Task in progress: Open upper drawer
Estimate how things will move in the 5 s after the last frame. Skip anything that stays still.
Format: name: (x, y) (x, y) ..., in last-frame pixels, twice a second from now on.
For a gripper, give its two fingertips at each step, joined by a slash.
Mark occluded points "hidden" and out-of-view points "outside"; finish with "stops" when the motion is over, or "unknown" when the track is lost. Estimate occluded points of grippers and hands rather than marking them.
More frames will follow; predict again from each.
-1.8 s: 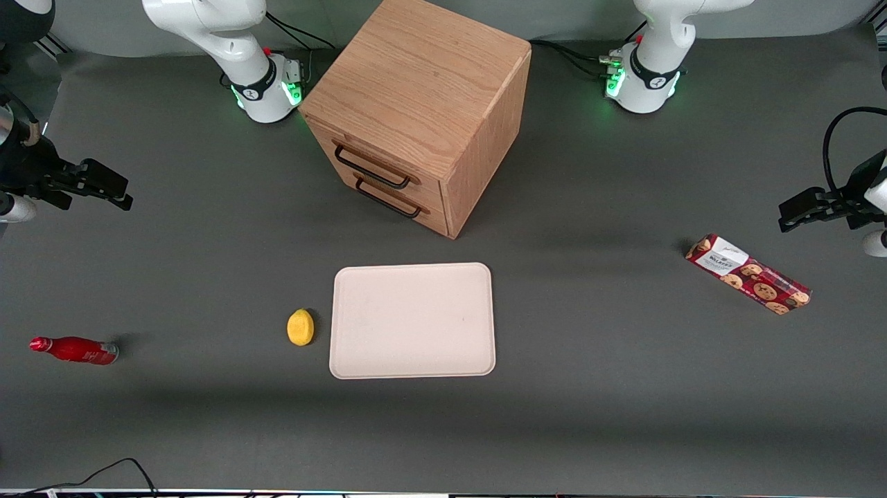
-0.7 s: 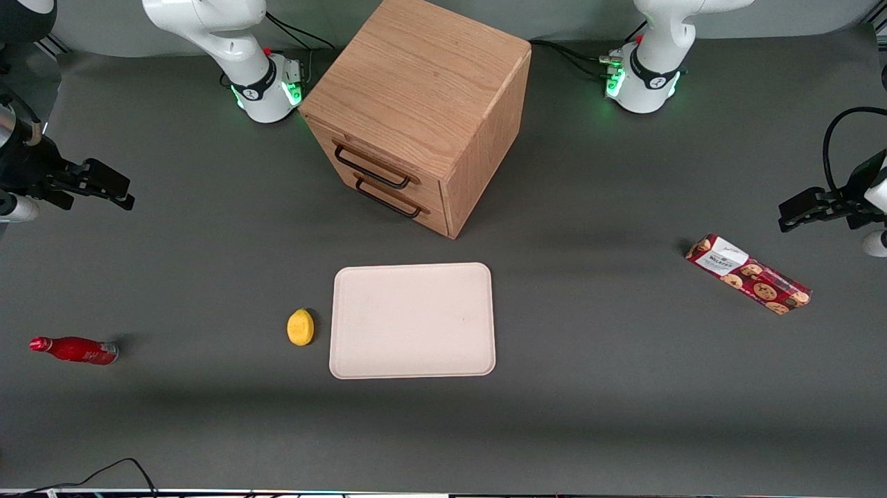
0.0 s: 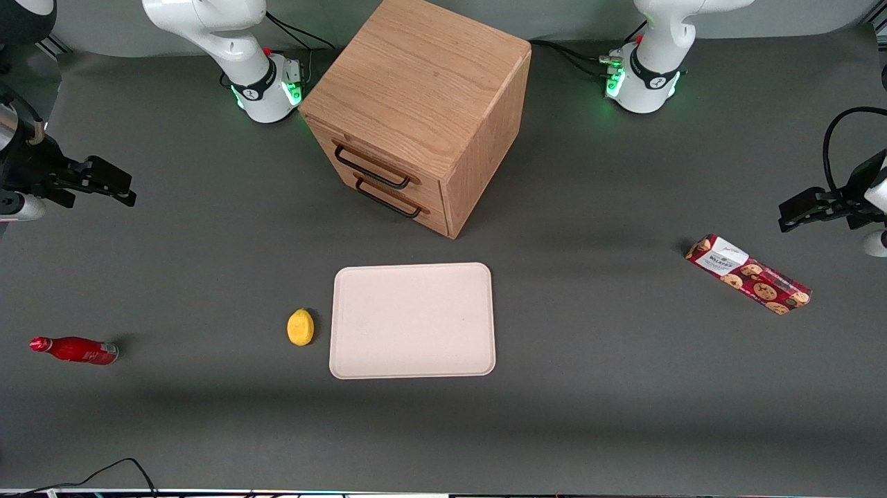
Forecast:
gripper: (76, 203)/(132, 202) (138, 188)/(194, 177) (200, 173)/(252, 154) (255, 174)/(291, 134) (308, 175)/(333, 131) (321, 184)/(345, 140) (342, 202)/(365, 164) (348, 210)/(371, 173) (353, 211)/(375, 175) (354, 212)/(377, 176) (345, 215)/(369, 178)

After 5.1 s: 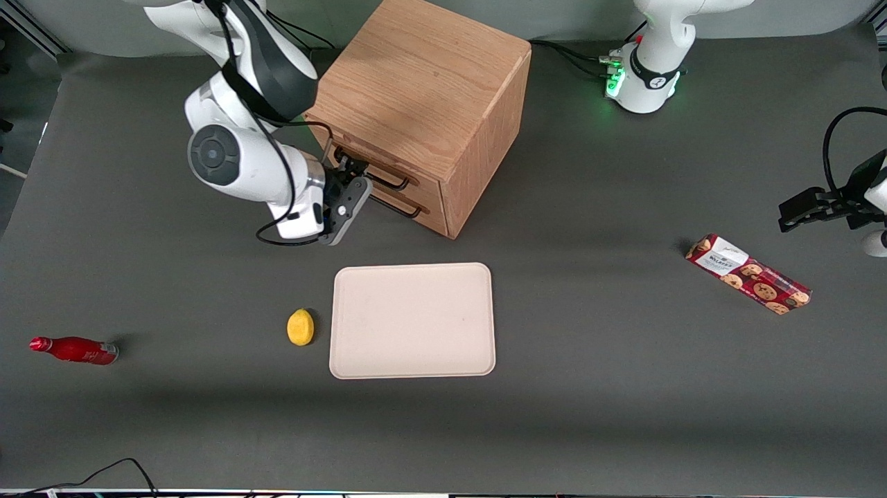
gripper: (343, 216)/(367, 179) (306, 226)/(333, 188) (273, 226)/(303, 188) (160, 208)/(209, 188) (128, 176)/(181, 168) (106, 169)/(160, 168) (113, 162)/(168, 161) (227, 139)/(282, 125) (267, 160)/(304, 123) (303, 184)/(328, 141) (314, 189)/(337, 147)

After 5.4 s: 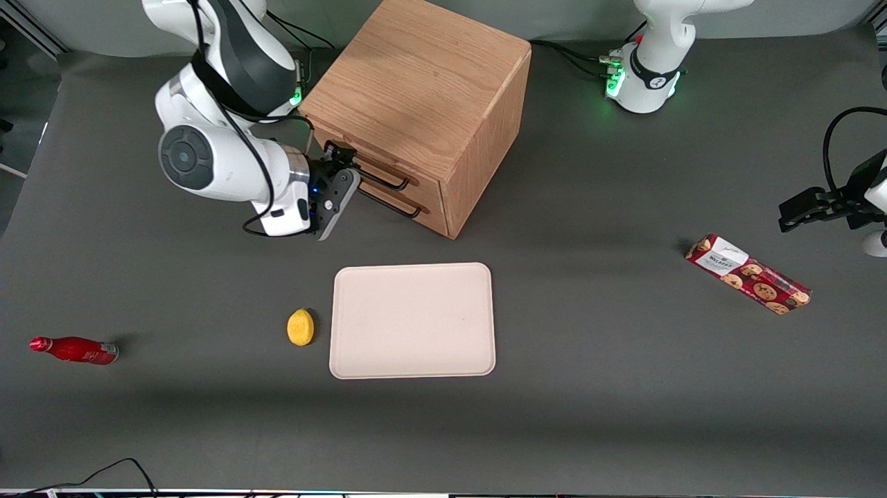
upper wooden drawer with black handle: (407, 122) (407, 122) (407, 122) (406, 123) (400, 133) (388, 149) (374, 169) (361, 189) (353, 202) (346, 212) (345, 213)
gripper: (333, 205)/(356, 166) (343, 202)/(365, 165) (346, 201)/(368, 164) (348, 207)/(370, 171) (343, 220)/(366, 185) (332, 239)/(356, 204) (316, 264)/(341, 230) (299, 287)/(326, 252) (271, 306)/(299, 270) (227, 304)/(261, 265) (143, 235)/(196, 214)

